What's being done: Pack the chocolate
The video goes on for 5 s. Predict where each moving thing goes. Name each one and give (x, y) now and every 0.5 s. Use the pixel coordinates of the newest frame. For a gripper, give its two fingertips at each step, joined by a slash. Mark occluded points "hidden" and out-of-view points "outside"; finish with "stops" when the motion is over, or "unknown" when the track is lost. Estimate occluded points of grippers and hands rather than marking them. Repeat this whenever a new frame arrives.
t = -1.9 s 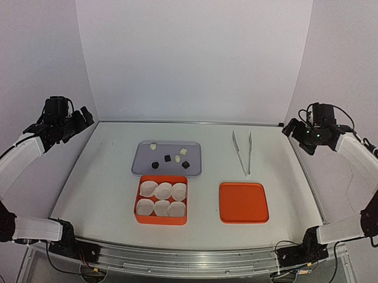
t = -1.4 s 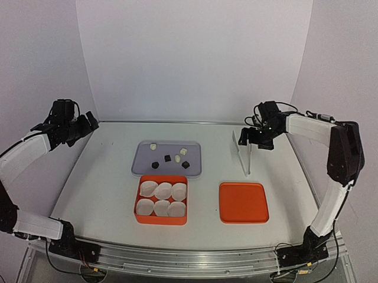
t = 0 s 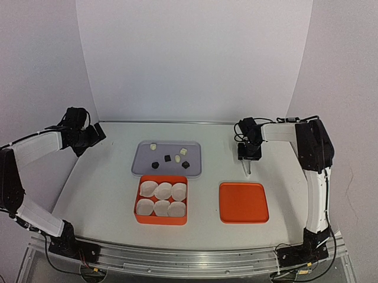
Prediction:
metal tongs with white handle: (244, 153) (245, 144) (242, 135) (227, 144) (211, 154) (207, 161) (207, 164) (207, 160) (207, 164) (207, 187) (210, 196)
dark square chocolate: (185, 165) (185, 165) (185, 165) (185, 165) (185, 165) (185, 165) (185, 165) (183, 158) (174, 164) (170, 195) (175, 206)
robot's right gripper: (241, 159)/(251, 159) (246, 156)/(252, 156) (238, 136)/(244, 137) (230, 149)/(237, 148) (213, 158)/(218, 153) (210, 166)/(216, 161) (210, 170)/(214, 166) (210, 168)/(213, 165) (212, 163)/(214, 160) (214, 193)/(215, 189) (216, 200)/(217, 196)

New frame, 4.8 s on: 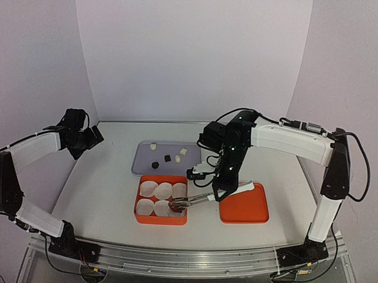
metal tongs with white handle: (211, 196) (208, 194) (207, 194) (205, 193) (203, 178) (201, 156) (199, 138) (196, 145) (194, 149) (194, 151) (193, 152)
robot's right gripper: (217, 200)/(218, 195) (214, 198)/(214, 193) (212, 197)/(213, 191) (211, 197)/(212, 190) (211, 197)/(211, 189) (205, 173)/(205, 164) (203, 144)/(205, 138) (201, 151)/(203, 145) (200, 153)/(201, 146) (199, 155)/(201, 148) (199, 156)/(200, 151)

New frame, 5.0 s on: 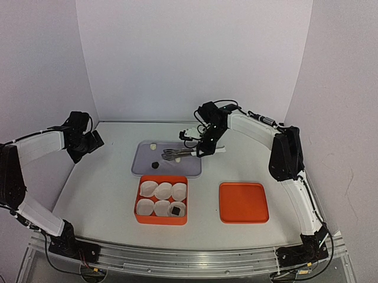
metal tongs with white handle: (193, 152) (192, 150) (193, 166) (193, 182) (191, 189) (192, 190) (191, 191) (191, 192) (190, 191) (186, 171) (182, 149)
dark square chocolate: (168, 157) (166, 153) (162, 172) (157, 192) (158, 201) (160, 203) (160, 205) (161, 207) stops
robot's right gripper: (199, 156)/(200, 151) (197, 153)/(199, 149) (198, 162)/(199, 157) (199, 186)/(199, 181) (197, 193)/(197, 187) (198, 193)/(198, 188) (197, 195)/(197, 189) (197, 197)/(197, 190) (196, 195)/(195, 188) (195, 187)/(195, 179) (187, 152)/(189, 145)

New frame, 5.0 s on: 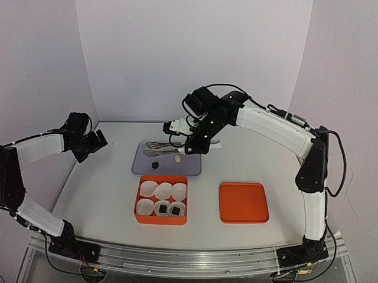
metal tongs with white handle: (182, 147) (187, 149) (187, 159) (184, 159) (183, 159) (183, 159) (182, 160) (181, 164) (179, 173) (179, 180) (181, 184)
dark rounded chocolate: (155, 165) (155, 165) (155, 165) (155, 165) (155, 165) (155, 165) (156, 164) (153, 168) (146, 179) (143, 188) (146, 192)
robot's right gripper: (187, 152)/(189, 145) (193, 154)/(195, 146) (193, 163)/(194, 155) (190, 163)/(192, 154) (189, 164)/(191, 157) (189, 164)/(190, 157) (189, 164)/(190, 159) (189, 161)/(190, 157) (194, 155)/(195, 150) (186, 184)/(186, 178) (187, 189)/(187, 183)

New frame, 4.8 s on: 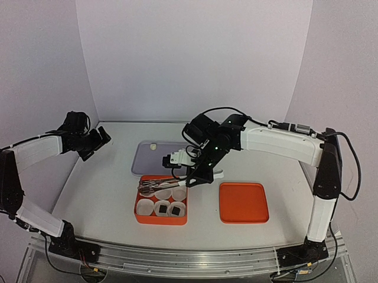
metal tongs with white handle: (181, 180) (181, 187) (180, 190) (179, 193) (177, 195) (176, 196) (176, 195) (178, 184) (183, 164) (206, 149) (208, 152)
dark rounded chocolate: (145, 188) (147, 195) (147, 199) (147, 202) (146, 205) (146, 207) stops
robot's right gripper: (187, 185)/(188, 179) (187, 191)/(187, 186) (186, 194)/(186, 189) (186, 198)/(186, 193) (184, 200)/(184, 195) (183, 201)/(183, 194) (182, 201)/(182, 193) (183, 190)/(183, 181) (188, 170)/(190, 161) (207, 155)/(213, 149) (209, 158)/(214, 153)

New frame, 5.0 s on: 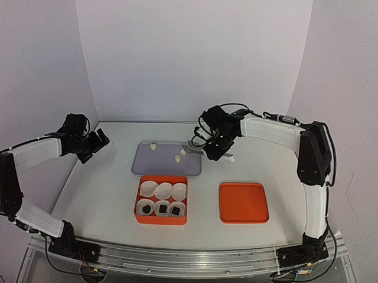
metal tongs with white handle: (208, 152) (207, 154) (205, 155) (205, 154) (204, 150) (205, 164) (207, 178) stops
white square chocolate: (184, 152) (184, 152) (184, 150) (184, 149) (178, 143) (173, 160) (174, 180) (177, 185) (177, 186) (177, 187) (177, 191)
robot's left gripper: (92, 154)/(108, 141) (93, 156)/(110, 143) (94, 155)/(110, 142) (94, 155)/(110, 142) (94, 155)/(110, 142) (98, 153)/(114, 139) stops
robot's right gripper: (209, 158)/(215, 153) (209, 162)/(214, 157) (207, 160)/(211, 156) (207, 159)/(210, 156) (211, 148)/(214, 145) (207, 176)/(209, 172) (213, 185)/(215, 180) (213, 184)/(214, 179) (214, 183)/(215, 178) (213, 184)/(214, 179) (212, 185)/(212, 179)

